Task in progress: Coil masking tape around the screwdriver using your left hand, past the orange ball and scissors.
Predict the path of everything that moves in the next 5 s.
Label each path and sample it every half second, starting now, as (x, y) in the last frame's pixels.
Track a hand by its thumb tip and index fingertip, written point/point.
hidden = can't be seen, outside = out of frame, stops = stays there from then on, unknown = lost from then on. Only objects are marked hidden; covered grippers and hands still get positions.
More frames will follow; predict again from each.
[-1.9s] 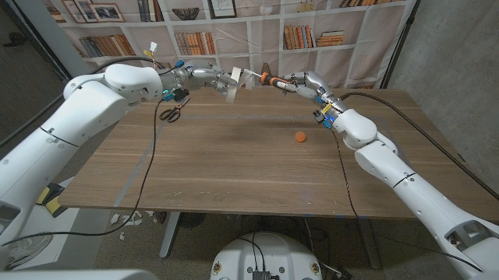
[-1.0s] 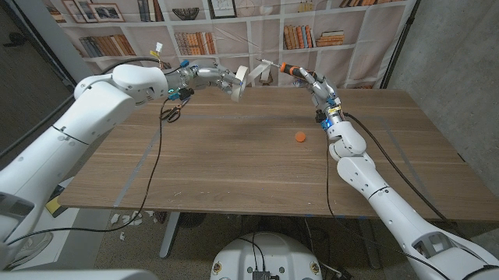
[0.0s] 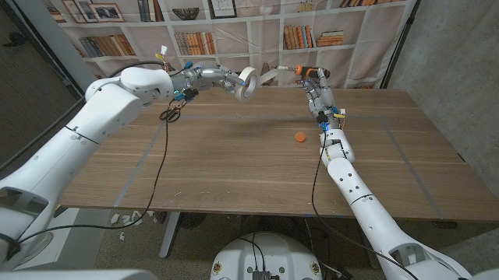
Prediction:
masking tape roll: (246, 84) (246, 85) (238, 83) (239, 75) (242, 65) (246, 56) (250, 49) (260, 54) (269, 62) (273, 73) (271, 85)
orange and black screwdriver: (305, 71) (309, 72) (308, 69) (295, 84) (293, 90) (292, 97) (291, 101) (292, 95) (297, 89) (302, 83) (307, 79)
left robot hand: (243, 83)/(242, 77) (242, 84)/(241, 78) (238, 81)/(235, 76) (240, 73)/(235, 69) (243, 65)/(238, 60) (246, 56)/(240, 51) (251, 50)/(245, 45) (260, 51)/(256, 47) (267, 57)/(264, 57) (271, 68)/(268, 68) (269, 79)/(266, 79)
right robot hand: (320, 70)/(307, 73) (324, 70)/(312, 74) (324, 66)/(313, 72) (310, 79)/(300, 83) (308, 84)/(299, 90) (306, 90)/(297, 96) (305, 94)/(297, 100) (306, 88)/(298, 95) (312, 83)/(303, 90) (318, 78)/(308, 84) (323, 74)/(313, 80)

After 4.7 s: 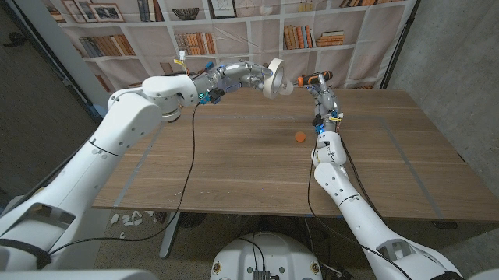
masking tape roll: (274, 79) (269, 89) (265, 99) (259, 99) (253, 95) (252, 91) (253, 85) (255, 79) (257, 73) (260, 70) (264, 72)
orange and black screwdriver: (305, 80) (309, 78) (313, 75) (315, 76) (313, 77) (303, 79) (296, 84) (292, 90) (288, 95) (286, 93) (286, 88)
left robot hand: (271, 73)/(268, 73) (267, 84)/(265, 83) (262, 94)/(261, 93) (257, 95)/(254, 93) (250, 91)/(249, 89) (248, 86)/(247, 85) (249, 80)/(248, 80) (252, 74)/(251, 75) (254, 67)/(253, 69) (258, 64)/(256, 67) (262, 65)/(260, 67)
right robot hand: (320, 75)/(310, 82) (325, 74)/(315, 79) (330, 72)/(319, 76) (333, 73)/(321, 77) (330, 73)/(320, 77) (321, 75)/(310, 79) (313, 79)/(303, 84) (308, 85)/(299, 90) (303, 91)/(295, 96) (299, 90)/(293, 95) (299, 86)/(293, 91)

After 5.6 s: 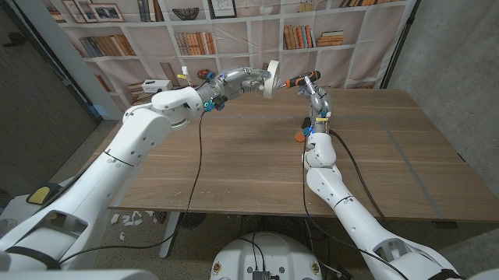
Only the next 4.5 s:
masking tape roll: (271, 79) (277, 84) (284, 94) (293, 107) (288, 118) (274, 126) (256, 131) (246, 136) (238, 140) (238, 140)
orange and black screwdriver: (293, 82) (297, 79) (302, 79) (305, 79) (297, 103) (281, 142) (260, 140) stops
left robot hand: (270, 75)/(267, 75) (276, 80)/(272, 80) (282, 89)/(279, 90) (290, 101)/(287, 103) (287, 110)/(284, 113) (274, 118)/(271, 122) (260, 125)/(254, 127) (250, 126)/(243, 122) (243, 123)/(235, 114) (251, 106)/(240, 96)
right robot hand: (306, 79)/(300, 84) (310, 76)/(304, 82) (313, 73)/(306, 82) (316, 74)/(307, 82) (317, 74)/(308, 81) (316, 73)/(308, 79) (316, 73)/(309, 81) (318, 72)/(310, 78) (318, 70)/(312, 75) (316, 64)/(311, 70)

